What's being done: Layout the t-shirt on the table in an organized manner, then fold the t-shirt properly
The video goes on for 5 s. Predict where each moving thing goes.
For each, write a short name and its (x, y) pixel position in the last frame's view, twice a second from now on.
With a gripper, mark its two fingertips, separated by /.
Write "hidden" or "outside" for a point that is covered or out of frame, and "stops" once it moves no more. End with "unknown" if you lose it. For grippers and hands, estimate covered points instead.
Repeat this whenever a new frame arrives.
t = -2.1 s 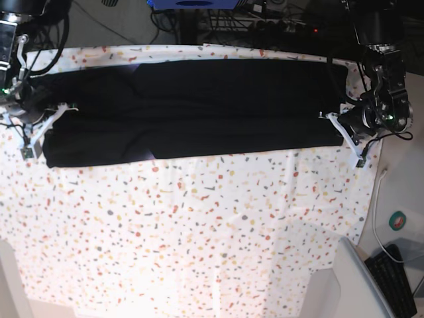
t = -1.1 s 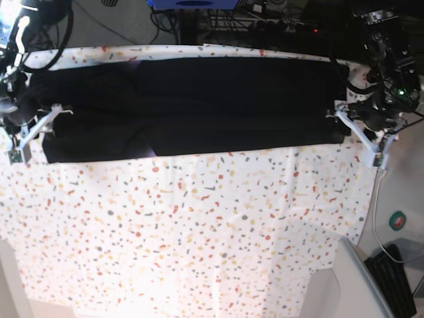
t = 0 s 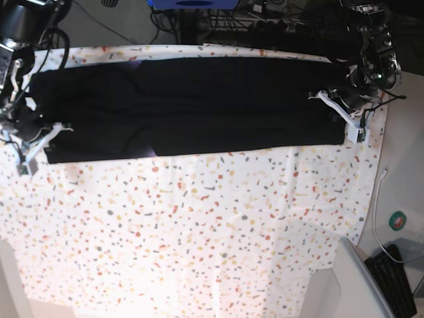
black t-shirt with orange print: (191, 108) (191, 108) (191, 108) (205, 110) (217, 113) (199, 112) (184, 113) (180, 113) stops
robot's left gripper: (328, 118)/(328, 118) (359, 119)/(350, 120) (355, 106)/(327, 111) (321, 117)/(319, 117) (351, 134)/(348, 134) (304, 130)/(302, 131) (245, 143)/(242, 143) (233, 139)/(231, 139) (239, 140)/(212, 137) (258, 148)/(255, 147) (264, 103)/(264, 103)
robot's right gripper: (52, 152)/(52, 152) (52, 147)/(52, 147) (54, 149)/(54, 149) (54, 145)/(54, 145) (53, 142)/(53, 142) (54, 146)/(54, 146) (53, 146)/(53, 146) (53, 146)/(53, 146) (53, 146)/(53, 146) (51, 145)/(51, 145) (55, 149)/(55, 149)

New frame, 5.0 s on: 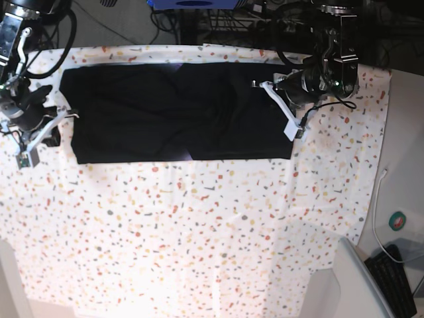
black t-shirt with orange print: (180, 113) (180, 113) (176, 115) (176, 115) (176, 115) (172, 116) (168, 122) (174, 130) (181, 134) (188, 134) (188, 134)
robot's left gripper: (264, 103)/(264, 103) (219, 103)/(219, 103) (234, 112)/(234, 112) (324, 103)/(324, 103) (297, 102)/(297, 102) (267, 114)/(267, 114) (253, 122)/(253, 122) (253, 123)/(253, 123) (230, 123)/(230, 123) stops
robot's right gripper: (55, 149)/(55, 149) (54, 152)/(54, 152) (55, 142)/(55, 142) (70, 143)/(52, 134) (90, 133)/(73, 128) (99, 133)/(82, 129) (92, 130)/(91, 130) (106, 153)/(104, 152) (155, 159)/(153, 159) (180, 156)/(178, 156) (180, 160)/(177, 160)

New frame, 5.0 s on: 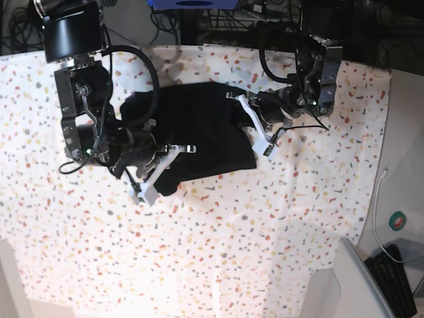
black t-shirt with orange print: (188, 134) (191, 134) (192, 133) (198, 133) (203, 132) (205, 131) (205, 131) (206, 133) stops
robot's left gripper: (231, 124)/(231, 124) (231, 124)/(231, 124) (232, 124)/(232, 124) (337, 111)/(337, 111) (364, 99)/(364, 99) (391, 98)/(391, 98) (397, 82)/(397, 82) (393, 83)/(393, 83) (378, 91)/(378, 91) stops
robot's right gripper: (180, 160)/(177, 160) (188, 160)/(185, 160) (188, 159)/(186, 159) (205, 161)/(183, 156) (267, 134)/(242, 141) (203, 162)/(192, 163) (165, 154)/(164, 154) (214, 154)/(214, 154) (234, 163)/(234, 163) (235, 96)/(235, 96) (236, 90)/(236, 90)

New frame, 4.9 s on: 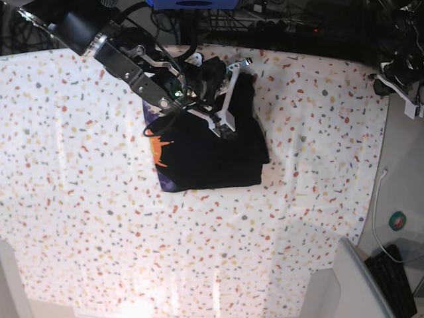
black t-shirt with orange print: (207, 135) (208, 133) (212, 126) (212, 126) (212, 126) (212, 126) (210, 127) (207, 134) (207, 138) (200, 132) (189, 132)
robot's left gripper: (377, 93)/(377, 93) (377, 93)/(377, 93) (377, 93)/(377, 93) (354, 100)/(354, 100) (325, 103)/(289, 98) (292, 111)/(259, 112) (262, 121)/(232, 122) (246, 123)/(243, 123) (235, 158)/(235, 154) (193, 159)/(194, 155) (194, 164)/(195, 159)
robot's right gripper: (227, 85)/(227, 85) (213, 160)/(213, 160) (235, 121)/(235, 121) (230, 106)/(230, 106) (205, 113)/(205, 113) (184, 111)/(184, 111) (157, 130)/(157, 130) (96, 153)/(96, 153) (92, 155)/(92, 155) (87, 149)/(87, 149) (87, 149)/(87, 149)

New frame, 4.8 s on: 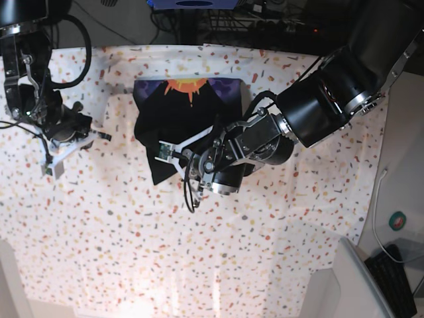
robot's left gripper: (195, 162)/(196, 158) (180, 187)/(190, 150) (197, 245)/(197, 199) (228, 114)/(228, 114) (234, 86)/(234, 86) (228, 105)/(228, 105) (226, 99)/(226, 99) (237, 114)/(237, 114) (261, 18)/(261, 18) outside outside
robot's right gripper: (87, 149)/(87, 149) (88, 149)/(88, 149) (89, 143)/(89, 143) (108, 135)/(108, 135) (153, 120)/(153, 120) (159, 160)/(159, 160) (143, 183)/(143, 183) (113, 169)/(113, 169) (92, 51)/(92, 51) outside outside

